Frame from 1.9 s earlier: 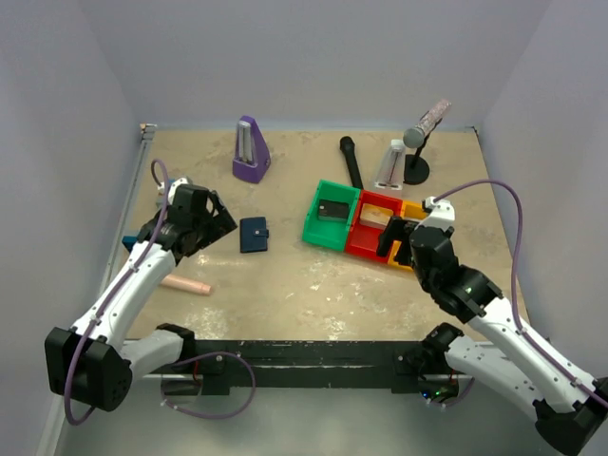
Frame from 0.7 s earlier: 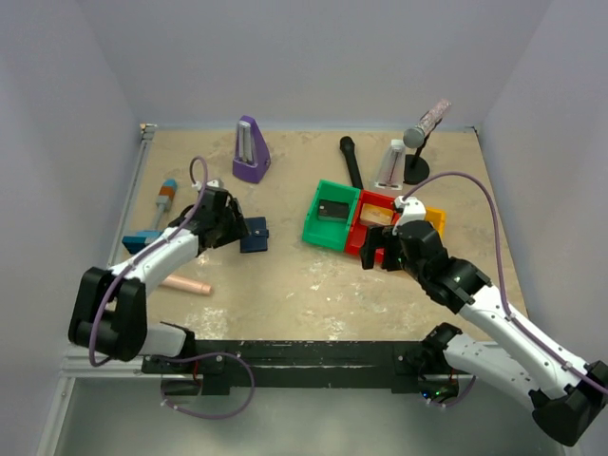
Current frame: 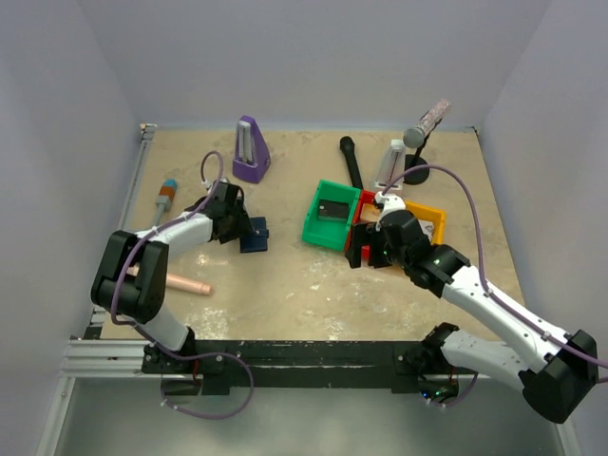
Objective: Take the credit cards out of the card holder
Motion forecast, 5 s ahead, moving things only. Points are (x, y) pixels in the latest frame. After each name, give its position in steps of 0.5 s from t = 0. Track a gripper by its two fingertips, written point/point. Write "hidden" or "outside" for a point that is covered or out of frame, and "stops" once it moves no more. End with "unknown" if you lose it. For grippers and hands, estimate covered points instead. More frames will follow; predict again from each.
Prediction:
navy blue card holder: (254, 235) (264, 236) (272, 254) (280, 273) (282, 272) (286, 271) (290, 271) (289, 276) stops
robot's left gripper: (237, 238)/(251, 231) (251, 239)/(254, 238) (258, 257)/(260, 257) (261, 277)/(268, 275) (262, 277)/(266, 276) (269, 275)/(273, 274) (276, 278)/(279, 277) (270, 282)/(274, 281) (265, 282)/(270, 282) (274, 280)/(279, 279) (274, 280)/(282, 278)
robot's right gripper: (347, 253)/(378, 249) (341, 251)/(370, 246) (336, 255)/(364, 249) (324, 269)/(349, 262) (314, 277)/(333, 273) (298, 276)/(314, 273) (301, 282)/(310, 280) (301, 291)/(308, 289) (304, 286)/(322, 280) (301, 282)/(316, 278) (298, 287)/(311, 284)

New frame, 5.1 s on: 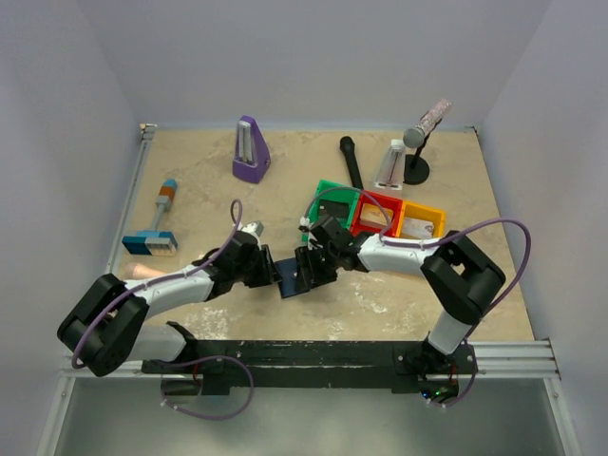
robot's left gripper: (274, 280)/(282, 278) (274, 280)/(280, 278) (275, 279)/(280, 278) (275, 280)/(281, 279) (276, 280)/(281, 279) (277, 279)/(282, 278) (275, 280)/(280, 279) (256, 267)/(269, 261) (274, 256)/(284, 257) (287, 259)/(289, 264) (291, 268)/(291, 270)
robot's right gripper: (297, 289)/(309, 286) (295, 292)/(308, 289) (298, 278)/(315, 274) (297, 288)/(309, 287) (294, 290)/(304, 289) (300, 290)/(302, 290) (301, 288)/(301, 288) (304, 281)/(304, 281) (310, 286)/(310, 286) stops

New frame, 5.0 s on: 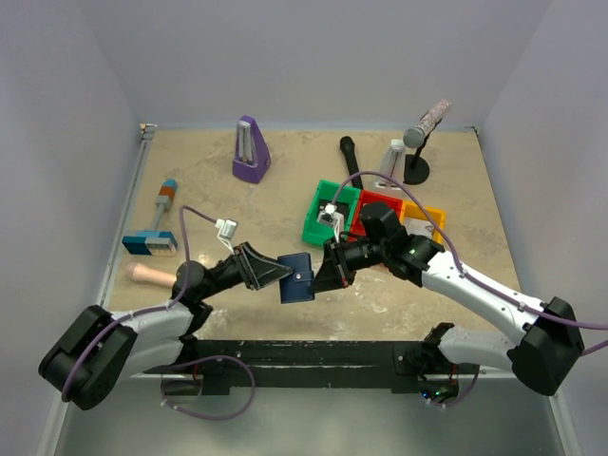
navy blue card holder: (295, 277) (294, 277) (293, 273) (289, 254) (289, 258) stops
robot's left gripper: (291, 268)/(291, 270) (289, 268)/(289, 269) (288, 263)/(289, 264) (280, 246)/(283, 245) (283, 247)/(287, 246) (282, 251)/(285, 250) stops
robot's right gripper: (310, 290)/(310, 290) (310, 291)/(310, 291) (313, 290)/(321, 279) (316, 268)/(333, 254) (301, 258)/(319, 243) (294, 260)/(311, 245) (294, 259)/(310, 246) (294, 260)/(306, 250) (297, 256)/(299, 254) stops

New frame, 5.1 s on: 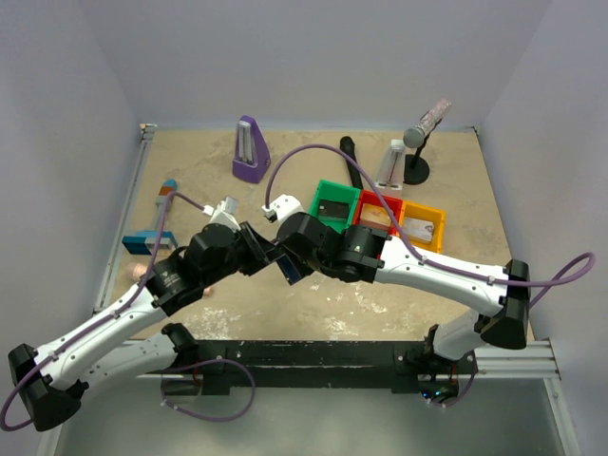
robot's left gripper: (283, 253)/(286, 251) (283, 253)/(286, 251) (282, 257)/(285, 255) (282, 258)/(285, 256) (283, 260)/(286, 259) (282, 259)/(285, 257) (281, 259)/(283, 257) (279, 260)/(282, 258) (278, 260)/(281, 258) (282, 258)/(285, 259) (282, 240)/(283, 242)
robot's right gripper: (298, 254)/(298, 254) (299, 253)/(299, 253) (315, 239)/(315, 239) (305, 253)/(322, 239) (289, 264)/(305, 247) (291, 258)/(301, 249) (292, 256)/(294, 254) (297, 254)/(297, 254) (314, 251)/(314, 251) (329, 247)/(343, 237) (317, 278)/(327, 259)

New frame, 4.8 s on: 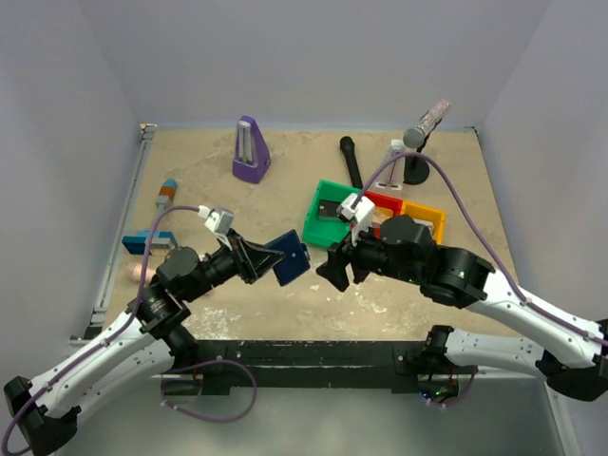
navy blue card holder: (288, 257) (305, 253) (301, 259) (296, 266) (294, 267) (295, 267) (296, 269) (296, 271) (296, 270) (297, 269) (299, 264)
robot's left gripper: (281, 251)/(283, 252) (299, 246)/(299, 246) (297, 253)/(296, 254) (290, 258)/(289, 259) (286, 253)/(283, 255) (290, 253)/(287, 256) (290, 257)/(287, 260) (291, 257)/(288, 260) (291, 257)/(288, 260) (291, 255)/(288, 258) (293, 250)/(290, 253)
robot's right gripper: (318, 269)/(335, 250) (311, 277)/(318, 264) (318, 263)/(338, 243) (331, 249)/(352, 233) (336, 259)/(351, 232) (341, 253)/(351, 221) (314, 249)/(323, 225) (315, 254)/(324, 231) (309, 261)/(317, 239) (302, 265)/(308, 244) (297, 268)/(299, 257)

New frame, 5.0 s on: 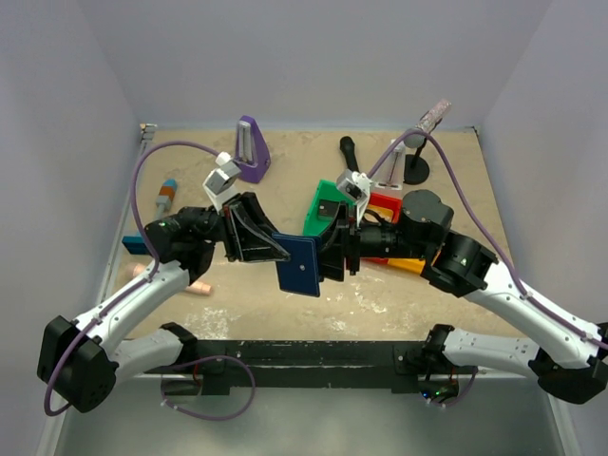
navy blue card holder: (298, 264) (308, 265) (315, 252) (321, 238) (323, 231) (316, 238) (302, 242) (298, 228) (282, 227) (281, 231) (286, 235)
robot's left gripper: (293, 250)/(290, 253) (294, 234)/(287, 242) (274, 203)/(279, 218) (255, 219)/(264, 214) (289, 226)/(303, 231) (299, 235)/(309, 242) (297, 240)/(297, 240) (283, 227)/(284, 227) (262, 221)/(263, 221) (268, 228)/(270, 228) (276, 232)/(277, 233)
robot's right gripper: (297, 268)/(300, 256) (308, 267)/(308, 266) (337, 246)/(337, 246) (354, 228)/(354, 227) (343, 232)/(344, 232) (334, 240)/(334, 240) (326, 249)/(348, 235) (316, 246)/(342, 228) (320, 243)/(347, 227) (306, 244)/(330, 231) (290, 235)/(316, 226)

